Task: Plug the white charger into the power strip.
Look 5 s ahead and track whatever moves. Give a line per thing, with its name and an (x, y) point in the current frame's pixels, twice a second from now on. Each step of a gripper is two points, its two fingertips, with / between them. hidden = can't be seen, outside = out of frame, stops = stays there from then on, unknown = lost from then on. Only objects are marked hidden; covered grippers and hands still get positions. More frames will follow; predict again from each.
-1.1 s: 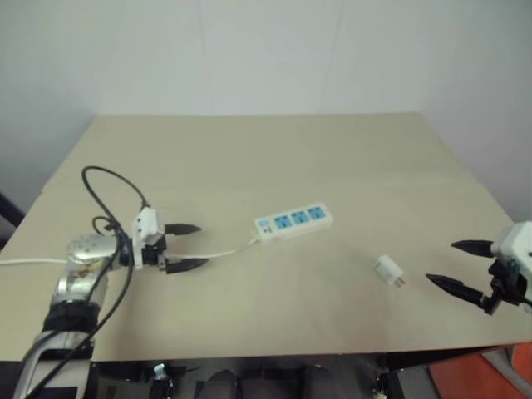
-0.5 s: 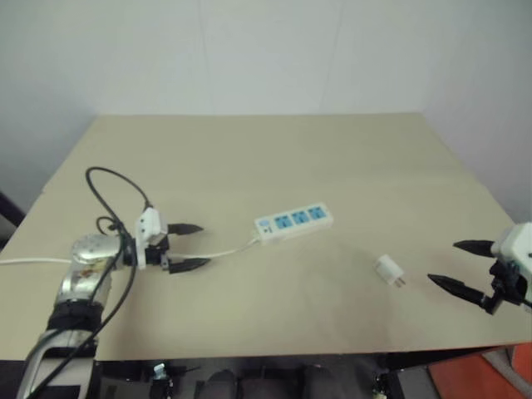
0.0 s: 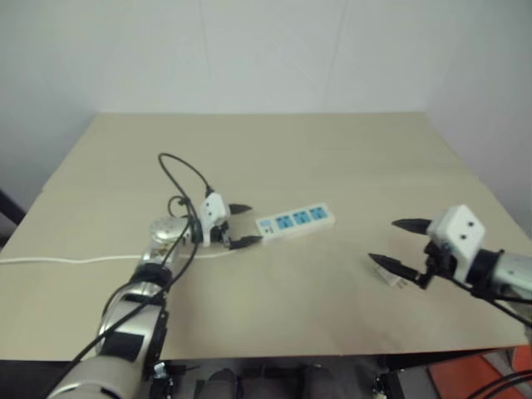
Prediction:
white power strip: (297, 224) (297, 224) (297, 224) (300, 224) (297, 230) (293, 251) (293, 268) (293, 270) stops
white charger: (391, 271) (391, 271) (391, 271) (391, 271) (391, 271) (391, 271) (391, 271) (391, 271) (393, 271) (396, 271) (327, 218)
left gripper: (253, 208)/(263, 238) (262, 211)/(272, 239) (269, 218)/(279, 245) (271, 219)/(282, 246) (270, 225)/(279, 249) (264, 237)/(268, 266) (262, 248)/(263, 281) (262, 250)/(263, 283) stops
right gripper: (391, 223)/(368, 254) (370, 222)/(347, 252) (367, 220)/(342, 249) (364, 222)/(340, 250) (370, 219)/(345, 246) (384, 226)/(358, 249) (390, 245)/(366, 264) (392, 252)/(369, 269) (393, 255)/(373, 269) (393, 259)/(378, 268) (321, 202)/(311, 213)

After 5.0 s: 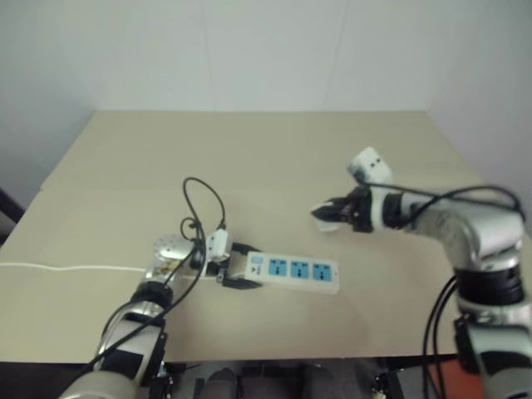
white charger: (327, 218) (283, 222) (276, 239) (272, 249) (275, 252) stops
left gripper: (262, 253)/(263, 286) (261, 254)/(263, 286) (261, 254)/(262, 286) (260, 254)/(262, 286) (261, 254)/(262, 286) (261, 254)/(263, 286) (260, 254)/(262, 286) (259, 254)/(261, 286) (260, 250)/(261, 283) (237, 243)/(237, 279) (202, 244)/(203, 281)
right gripper: (321, 202)/(311, 213) (278, 206)/(271, 219) (269, 224)/(265, 237) (264, 235)/(261, 249) (267, 239)/(264, 252) (271, 242)/(267, 256) (270, 243)/(267, 258) (272, 239)/(269, 263) (278, 236)/(273, 270) (317, 243)/(311, 278) (375, 253)/(368, 289)

